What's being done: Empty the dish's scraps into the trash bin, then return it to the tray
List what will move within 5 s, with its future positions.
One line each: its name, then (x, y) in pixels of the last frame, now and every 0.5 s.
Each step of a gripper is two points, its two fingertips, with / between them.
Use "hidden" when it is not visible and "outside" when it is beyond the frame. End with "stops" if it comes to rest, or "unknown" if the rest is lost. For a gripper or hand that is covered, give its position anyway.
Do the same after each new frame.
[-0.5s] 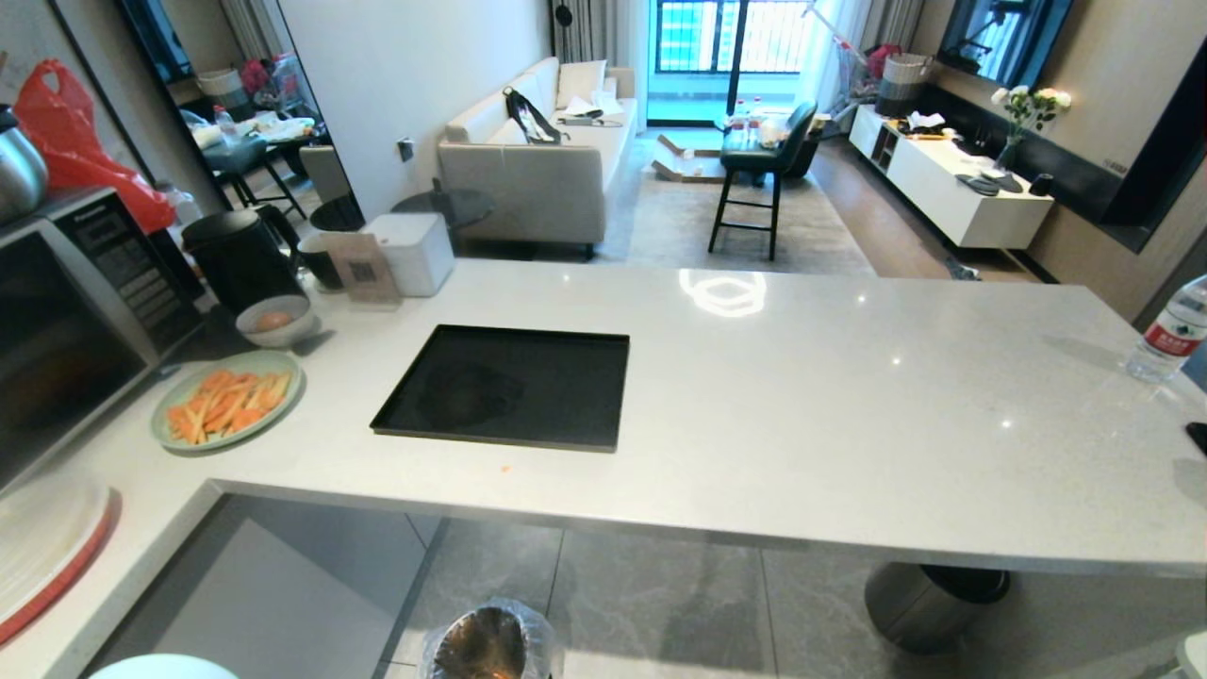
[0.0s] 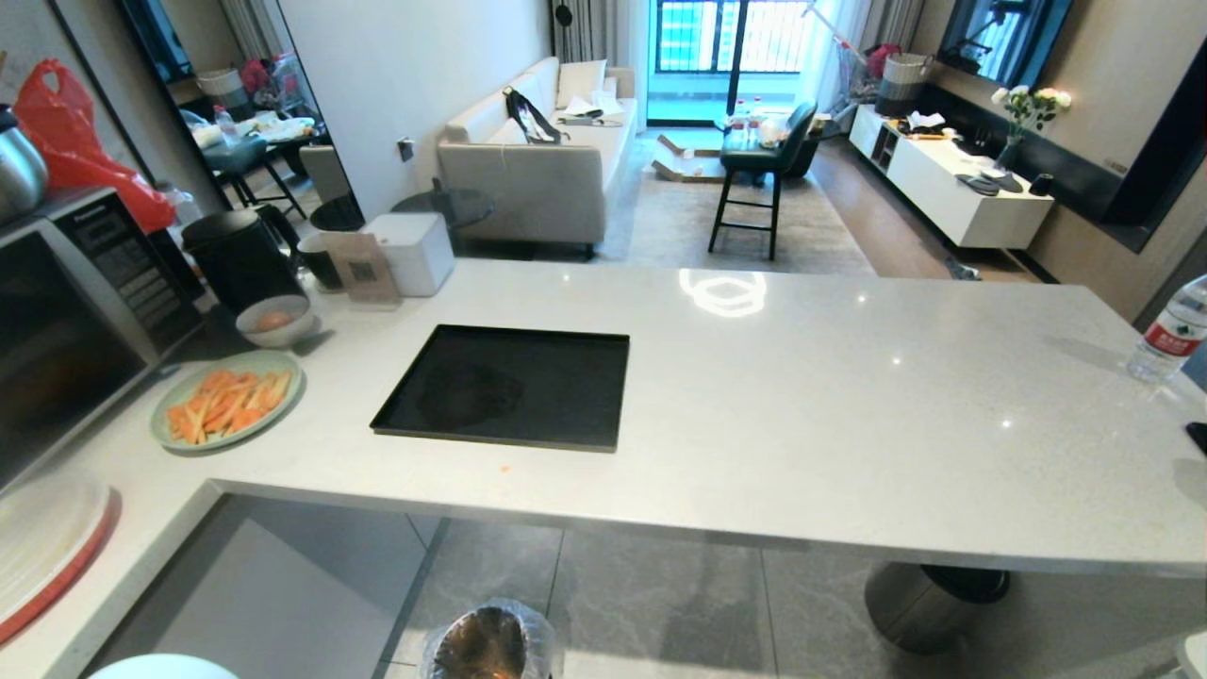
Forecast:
light blue bowl: (164, 670) (164, 670) (164, 670) (164, 670) (164, 670) (164, 670) (161, 665) (142, 627) (156, 586) (258, 535) (360, 483)
robot's left gripper: outside outside outside outside outside outside outside outside (129, 495)/(135, 496) (291, 380)/(295, 381) (379, 421)/(383, 421)

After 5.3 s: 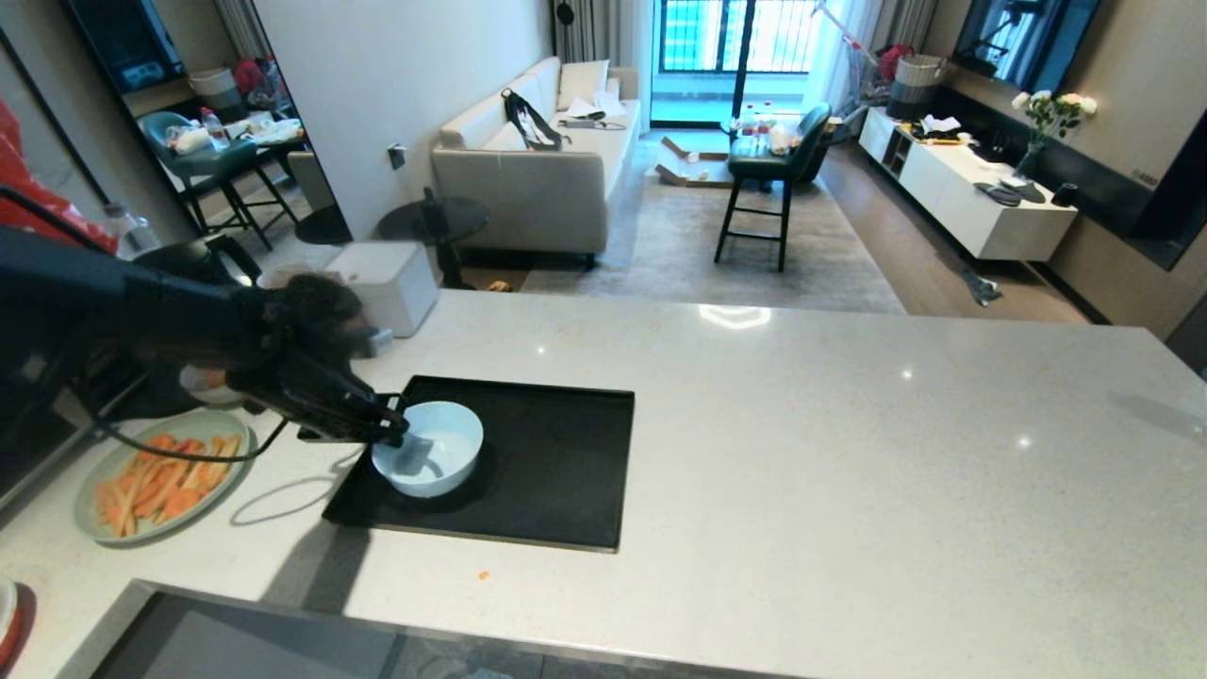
robot's left gripper: (397, 446)/(400, 446) (419, 448)/(422, 447) (422, 455)/(425, 455) (403, 452)/(436, 451) (372, 403)/(430, 403) (301, 402)/(361, 406) (239, 466)/(242, 466) (88, 644)/(92, 645) outside outside outside

